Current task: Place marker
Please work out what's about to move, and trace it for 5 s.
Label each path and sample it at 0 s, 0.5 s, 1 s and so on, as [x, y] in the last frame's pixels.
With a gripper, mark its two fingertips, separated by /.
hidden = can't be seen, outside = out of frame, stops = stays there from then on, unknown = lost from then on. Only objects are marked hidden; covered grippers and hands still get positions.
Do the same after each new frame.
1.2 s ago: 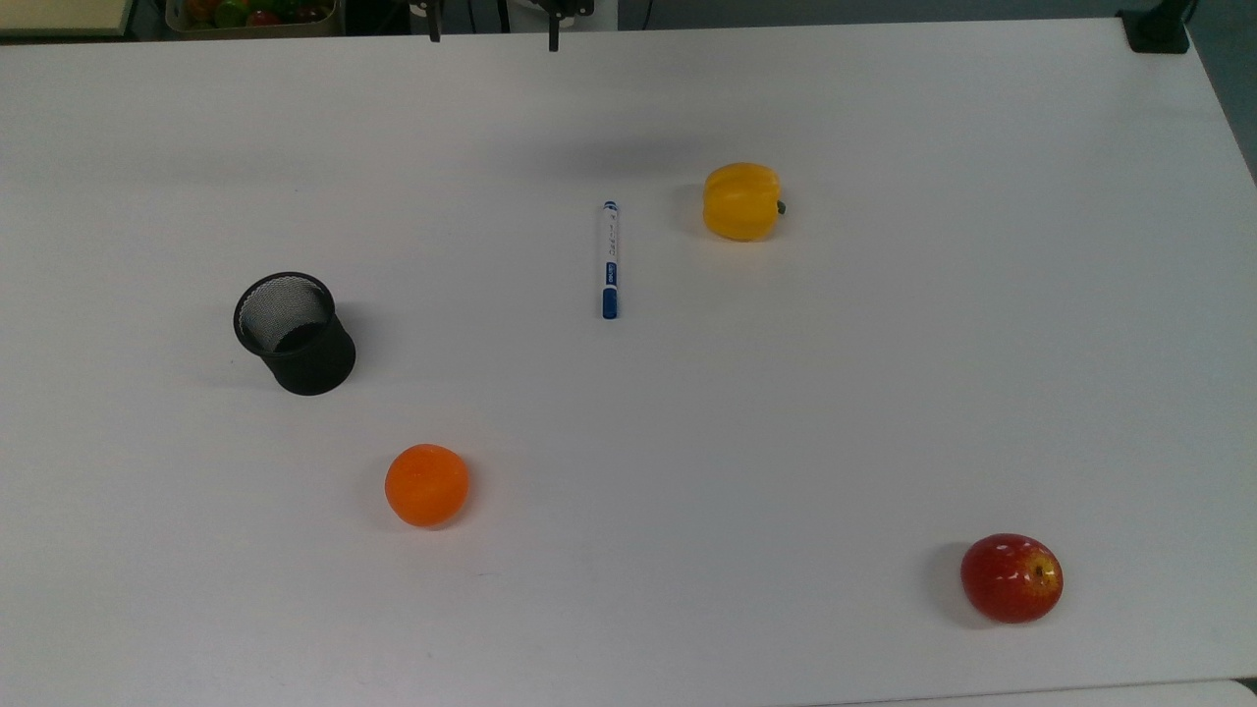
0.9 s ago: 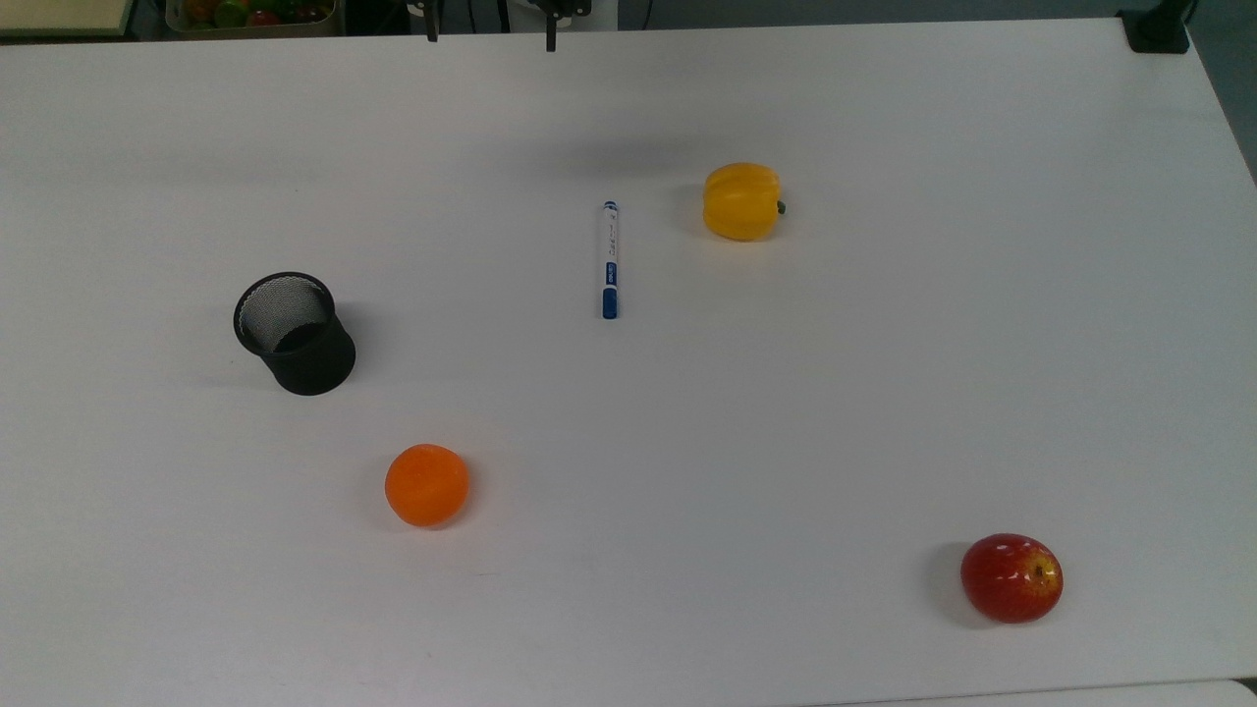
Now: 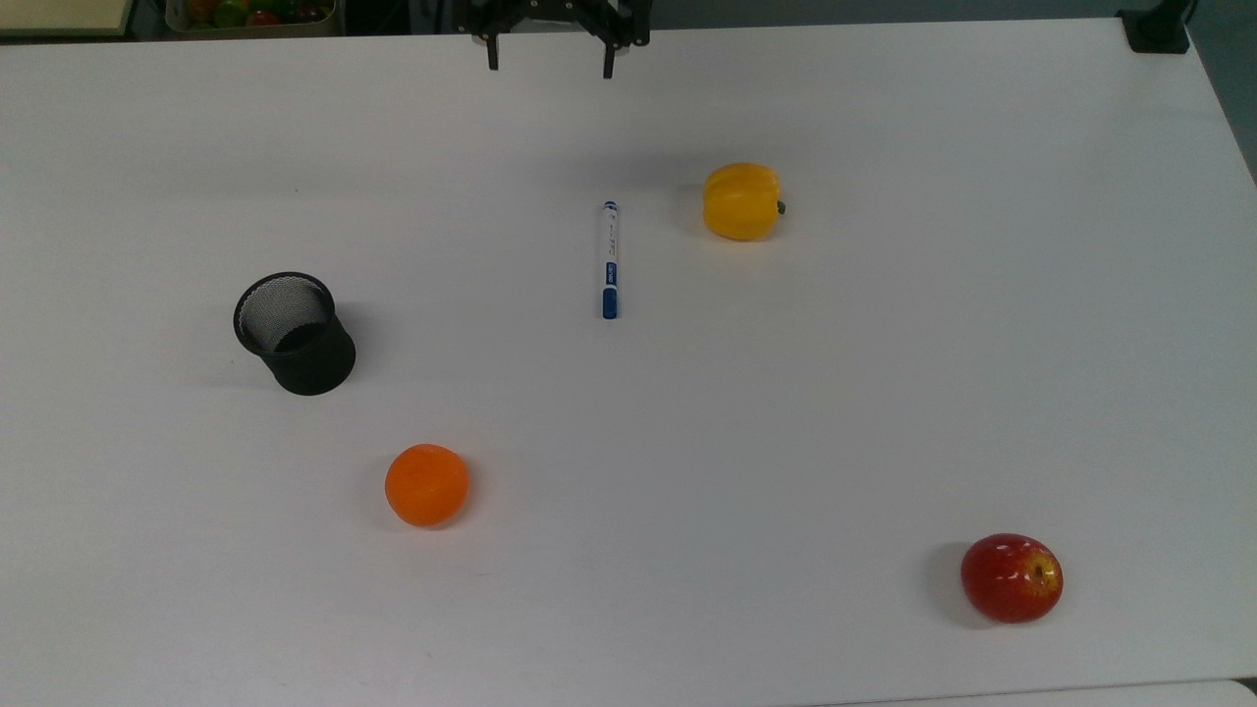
blue and white marker: [611, 259] [611, 259] [611, 259] [611, 259] [611, 259] [610, 259] [608, 255] [603, 224] [558, 160] [452, 146] [370, 142]
gripper: [502, 69]/[604, 75] [527, 154]/[624, 158] [580, 250]/[668, 252] [579, 283]/[661, 285] [585, 308]/[655, 310] [610, 315]/[635, 315] [614, 315]/[629, 315] [606, 281]/[621, 282] [575, 190]/[592, 192] [440, 188]/[457, 190] [343, 179]/[361, 181]

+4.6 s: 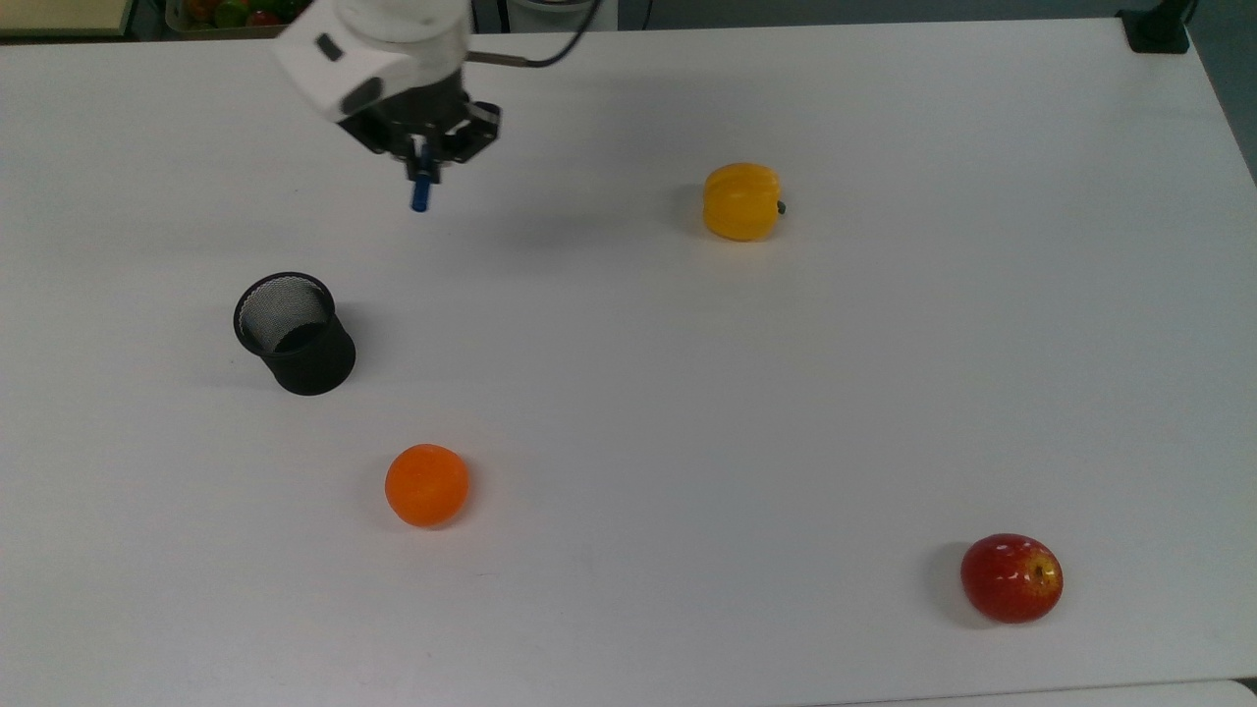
blue and white marker: [432, 143] [362, 142] [300, 192] [241, 247] [243, 287] [248, 325] [271, 333] [289, 338] stops
gripper: [422, 186]/[440, 188] [341, 181]/[359, 183] [275, 215]/[293, 219] [210, 266]/[227, 272] [199, 323]/[215, 330] [218, 353]/[233, 359] [225, 355]/[248, 364] [196, 331]/[283, 364] [265, 327]/[362, 353] [407, 224]/[510, 241] [456, 81]/[560, 89]

